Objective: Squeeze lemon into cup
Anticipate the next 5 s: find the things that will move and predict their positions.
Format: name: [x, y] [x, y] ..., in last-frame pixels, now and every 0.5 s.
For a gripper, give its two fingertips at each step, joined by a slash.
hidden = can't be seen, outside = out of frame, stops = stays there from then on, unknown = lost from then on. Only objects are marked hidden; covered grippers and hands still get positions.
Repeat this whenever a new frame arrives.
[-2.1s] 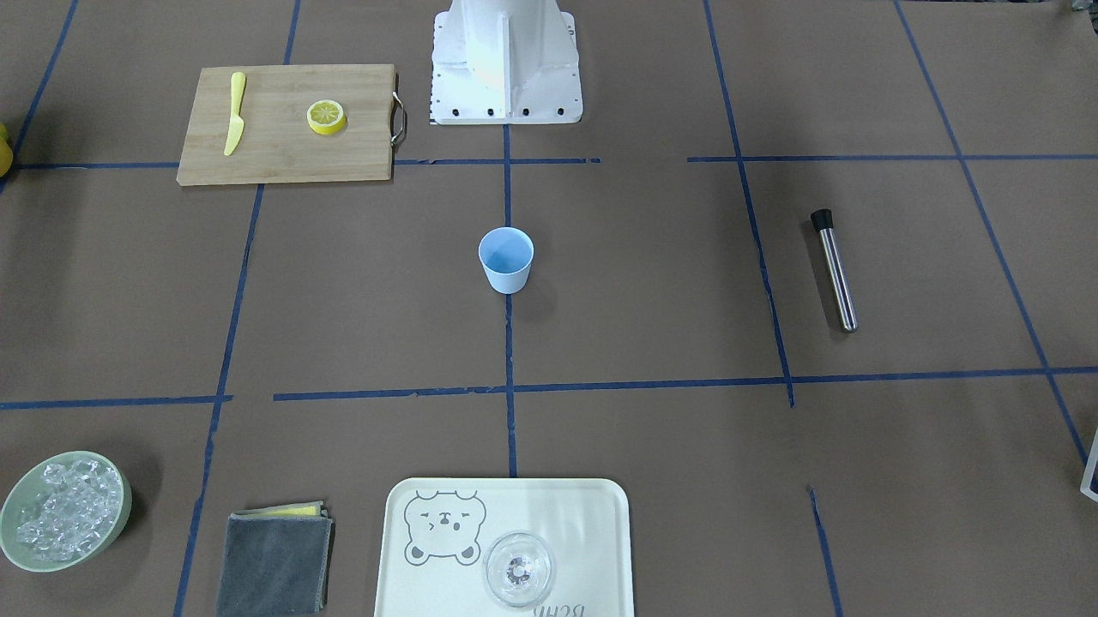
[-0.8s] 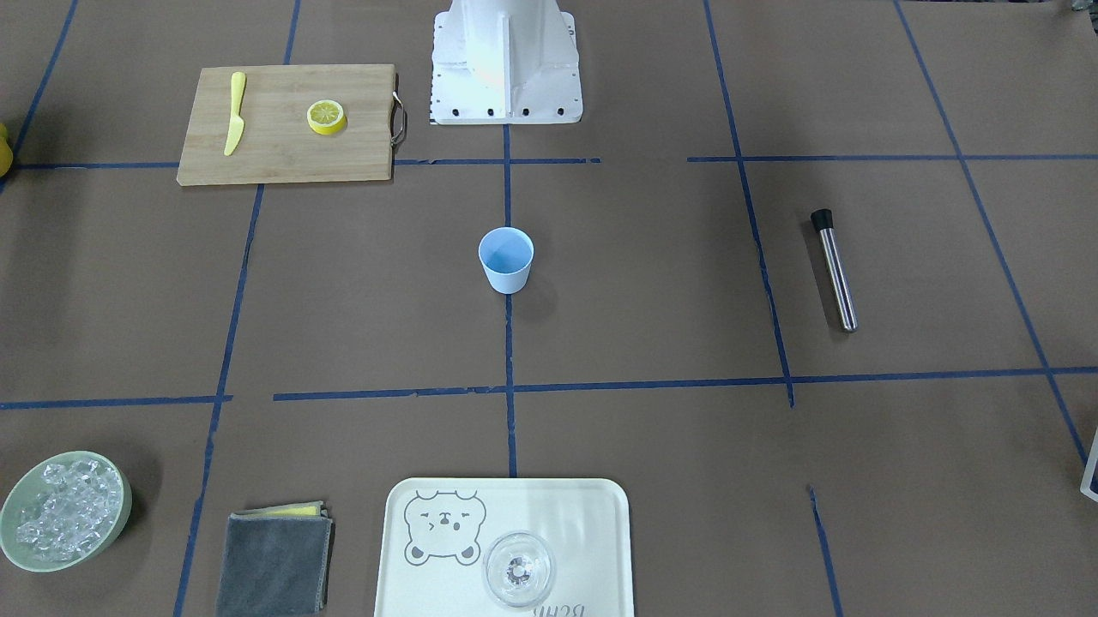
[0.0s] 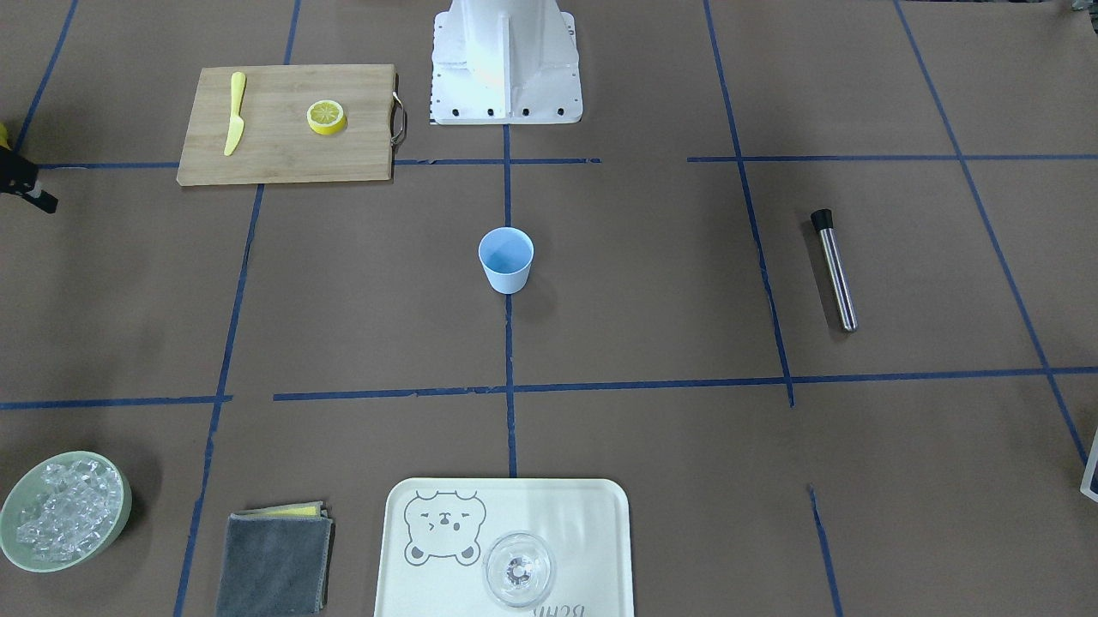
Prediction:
robot's right gripper: [55, 207]/outside [228, 169]/[173, 181] [325, 118]/[273, 130] [338, 109]/[286, 119] [343, 115]/[291, 124] [356, 117]/[306, 124] [350, 122]/[308, 128] [342, 125]/[308, 130] [333, 120]/[302, 124] [325, 120]/[305, 123] [324, 119]/[303, 121]

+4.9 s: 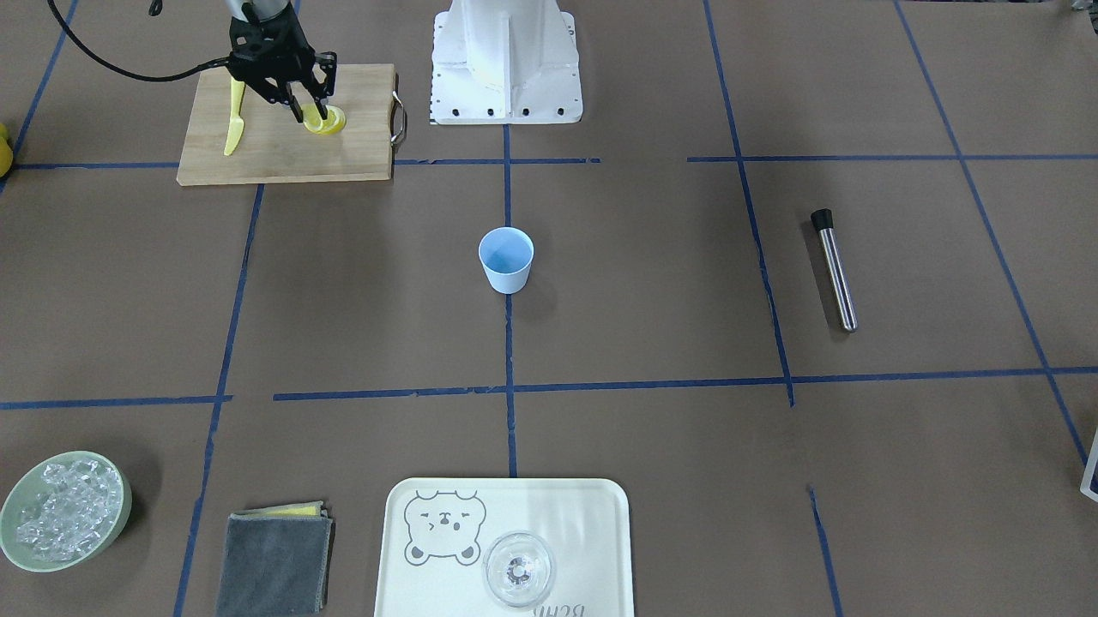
lemon slice: [314, 117] [336, 130] [376, 154] [453, 201] hidden hidden hidden hidden [506, 271] stops
robot's left gripper: outside outside outside outside outside outside outside outside/[1046, 204] [970, 269]/[914, 259] [901, 287]/[850, 285] [855, 300]/[809, 303]
robot's right gripper: [324, 120]/[303, 122] [329, 119]/[307, 122] [389, 158]/[367, 160] [465, 204]/[441, 205] [512, 249]/[487, 248] [516, 259]/[483, 258] [530, 249]/[476, 247] [498, 218]/[436, 220] [360, 208]/[296, 211] [301, 208]/[234, 209] [293, 210]/[226, 211]

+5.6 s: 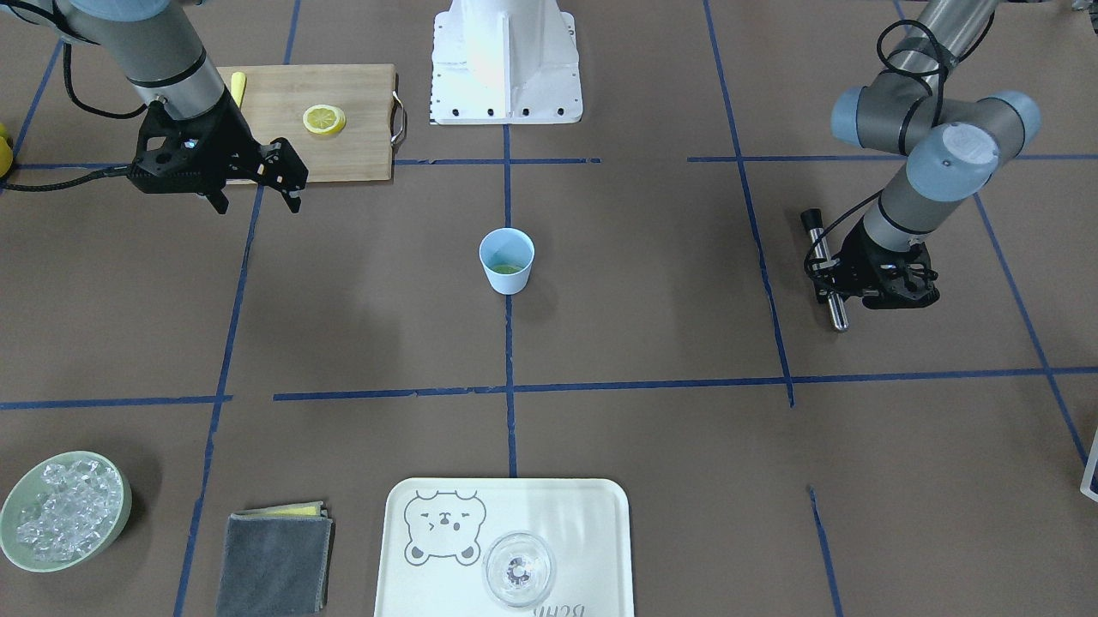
steel muddler with black tip: [825, 269] [813, 254] [750, 219] [671, 187] [558, 183] [527, 207] [518, 222] [511, 236] [504, 250] [498, 244] [492, 234]
robot's left gripper: [836, 303]/[816, 303] [823, 291]/[806, 289] [794, 242]/[776, 237] [673, 206]/[652, 196] [562, 201]/[540, 191] [528, 215]/[507, 202] [517, 245]/[496, 235] [504, 242]/[484, 232] [505, 255]/[486, 246] stops
robot's right gripper: [295, 209]/[228, 210] [295, 208]/[229, 209] [294, 206]/[227, 207] [290, 206]/[223, 207] [276, 211]/[209, 210] [263, 213]/[196, 211] [251, 211]/[185, 211] stops

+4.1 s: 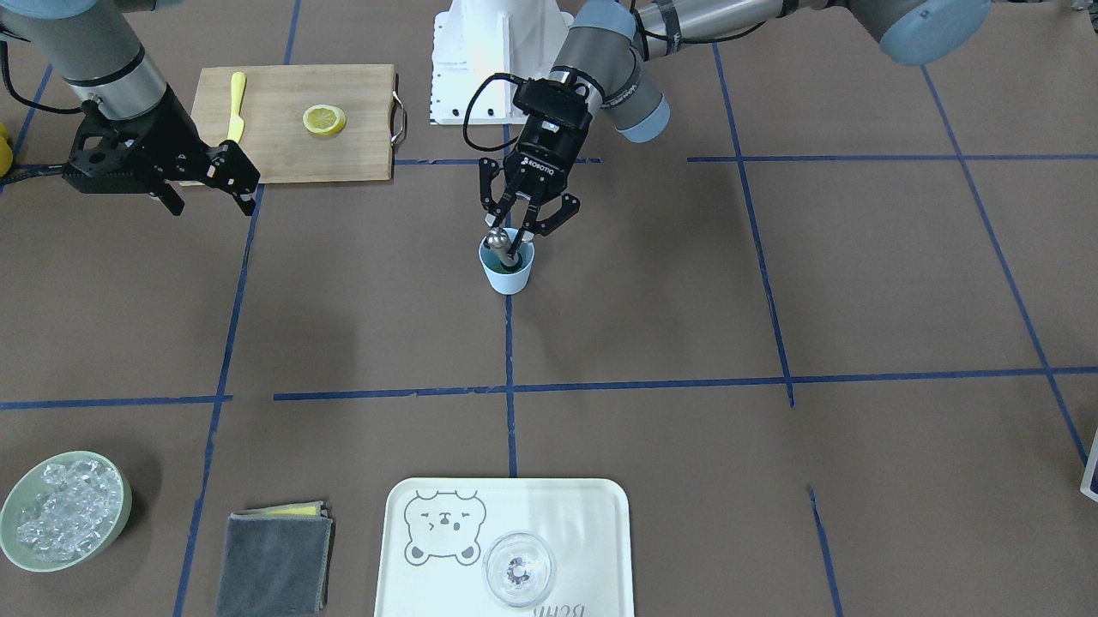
steel muddler with black tip: [503, 252] [497, 242] [490, 232] [484, 222] [536, 234] [595, 249] [664, 259] [753, 259] [841, 259] [858, 261] [859, 262]
robot's left gripper: [505, 257]/[486, 248] [505, 261]/[487, 253] [505, 262]/[486, 253] [485, 233]/[466, 223] [476, 201]/[455, 190] [546, 245]/[528, 233] [689, 288]/[671, 278] [833, 279]/[815, 274] [867, 290]/[851, 290] stops

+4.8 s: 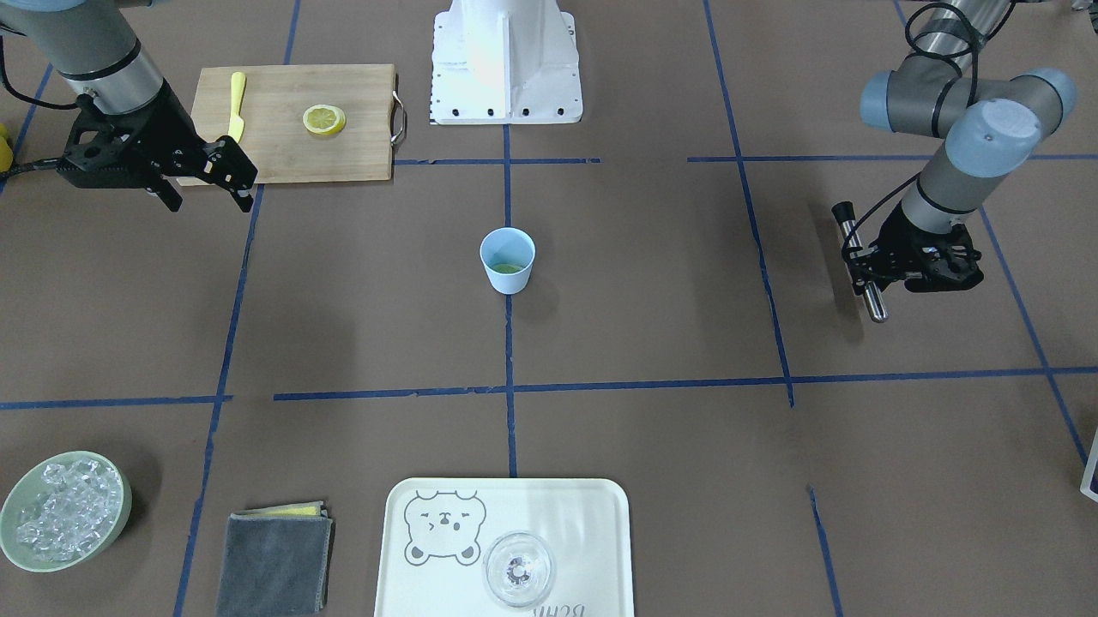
robot's left gripper: [871, 294]/[854, 295] [870, 294]/[854, 294] [870, 293]/[853, 294] [869, 294]/[853, 295] [875, 295]/[847, 295] [894, 284]/[837, 280] [1049, 257]/[979, 239] outside outside outside outside
robot's right gripper: [247, 208]/[181, 207] [247, 208]/[181, 207] [247, 209]/[181, 208] [247, 208]/[182, 207] [249, 207]/[183, 207] [243, 205]/[177, 205] [113, 208]/[40, 214] outside outside stops

